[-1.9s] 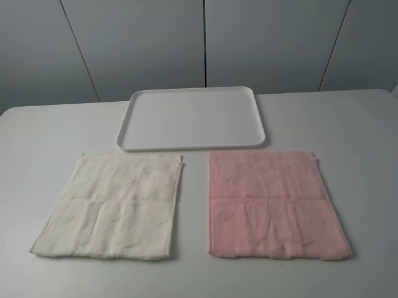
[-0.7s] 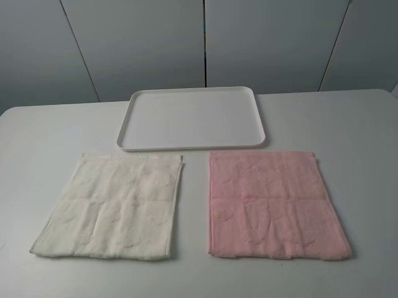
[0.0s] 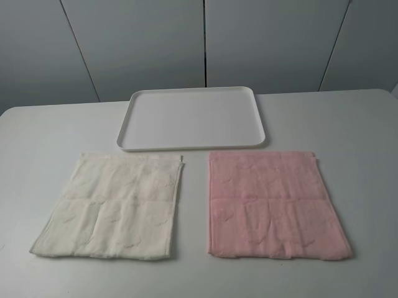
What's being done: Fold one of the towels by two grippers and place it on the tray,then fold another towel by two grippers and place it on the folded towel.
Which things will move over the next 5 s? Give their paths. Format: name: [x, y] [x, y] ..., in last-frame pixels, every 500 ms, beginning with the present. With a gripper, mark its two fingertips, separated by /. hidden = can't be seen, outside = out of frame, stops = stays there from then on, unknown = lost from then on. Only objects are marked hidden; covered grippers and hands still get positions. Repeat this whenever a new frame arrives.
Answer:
left gripper: outside outside outside outside outside [210, 210]/[215, 191] [209, 231]/[218, 215] [209, 254]/[221, 240] [209, 270]/[224, 258] [212, 267]/[225, 265] [218, 251]/[226, 273]
right gripper: outside outside outside outside outside [380, 136]/[359, 183] [369, 146]/[356, 195] [357, 157]/[353, 207] [349, 165]/[351, 216] [349, 178]/[356, 230] [353, 203]/[366, 260]

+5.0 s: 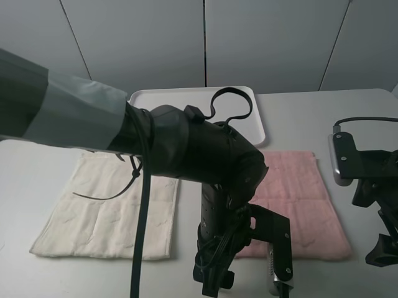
left gripper: [218, 251]/[226, 273] [219, 251]/[227, 273] [219, 251]/[228, 273] [219, 251]/[228, 273] [219, 251]/[228, 273] [219, 251]/[228, 272] [219, 250]/[228, 272] [219, 250]/[228, 271] [221, 248]/[228, 267] [224, 241]/[229, 252] [227, 234]/[230, 239]
right gripper: [353, 203]/[366, 260] [344, 215]/[361, 276] [336, 224]/[351, 285] [332, 230]/[349, 289] [330, 229]/[348, 288] [330, 229]/[346, 287] [331, 229]/[344, 285] [330, 232]/[336, 262] [329, 234]/[330, 246] stops

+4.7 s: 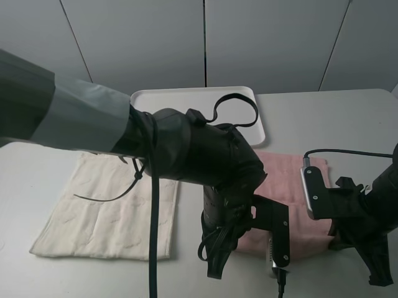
pink towel: [278, 206] [280, 207] [281, 209] [281, 197] [280, 184] [280, 177] [282, 173] [279, 170] [281, 169] [290, 172] [290, 172]
left gripper: [226, 237]/[229, 242] [228, 232]/[230, 236] [229, 227]/[231, 230] [228, 209]/[230, 214] [228, 190]/[228, 195] [231, 174]/[230, 179] [236, 157]/[235, 162] [232, 148]/[231, 153] [233, 144]/[226, 153] [244, 139]/[227, 157] [241, 143]/[221, 155]
right gripper: [328, 234]/[329, 245] [331, 235]/[330, 247] [333, 237]/[331, 248] [334, 218]/[331, 231] [335, 199]/[332, 214] [335, 187]/[329, 201] [331, 175]/[325, 186] [319, 171]/[314, 180] [312, 162]/[313, 171] [321, 153]/[331, 164] [321, 152]/[342, 159]

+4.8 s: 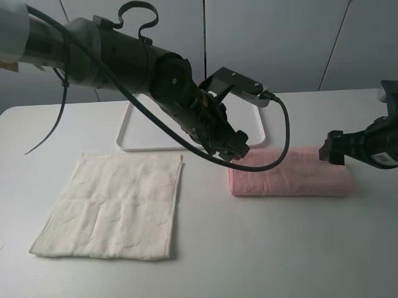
left gripper: [243, 137]/[226, 156] [238, 155]/[209, 151] [235, 166]/[201, 155] [236, 169]/[201, 161] [234, 174]/[201, 167] [231, 175]/[198, 167] [230, 171]/[196, 162] [228, 168]/[195, 157] [226, 171]/[193, 159] stops
right gripper: [320, 153]/[331, 161] [322, 150]/[365, 154] [321, 159]/[375, 162] [319, 166]/[371, 167] [318, 166]/[369, 165] [319, 174]/[369, 171] [320, 176]/[369, 172] [320, 176]/[369, 173] [321, 177]/[370, 173] [322, 181]/[370, 175] [319, 184]/[368, 180]

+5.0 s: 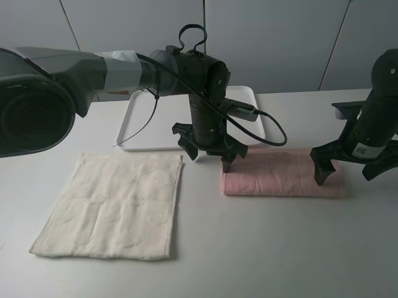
pink towel: [283, 173] [282, 173] [282, 173] [282, 173] [282, 173] [279, 172] [274, 170] [269, 168] [262, 168] [256, 167] [254, 167]
right gripper: [319, 184]/[368, 180] [311, 181]/[357, 178] [308, 182]/[346, 183] [311, 182]/[337, 180] [314, 181]/[328, 178] [310, 177]/[317, 173] [298, 167]/[305, 164] [286, 157]/[293, 154] [271, 154]/[280, 153] [257, 150]/[270, 155] [247, 143]/[263, 154]

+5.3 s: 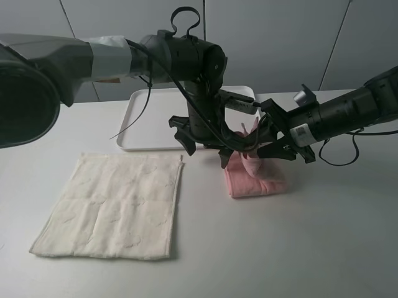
pink towel: [254, 166] [253, 168] [253, 167] [253, 166] [253, 166] [250, 168] [246, 169] [246, 169] [247, 169] [241, 158] [222, 125]
left gripper: [224, 168]/[191, 155] [221, 123]/[185, 113] [216, 117]/[181, 107] [211, 110]/[176, 101] [208, 105]/[173, 96] [208, 105]/[173, 96] [207, 105]/[173, 96] [207, 105]/[172, 96] [207, 105]/[172, 96] [205, 93]/[169, 84] [197, 53]/[159, 42]
right gripper: [241, 142]/[257, 153] [242, 145]/[260, 159] [249, 146]/[269, 158] [257, 147]/[277, 156] [262, 152]/[284, 159] [258, 164]/[281, 171] [250, 163]/[277, 171] [247, 162]/[273, 170] [252, 164]/[267, 166] [250, 153]/[257, 153] [233, 115]/[239, 119]

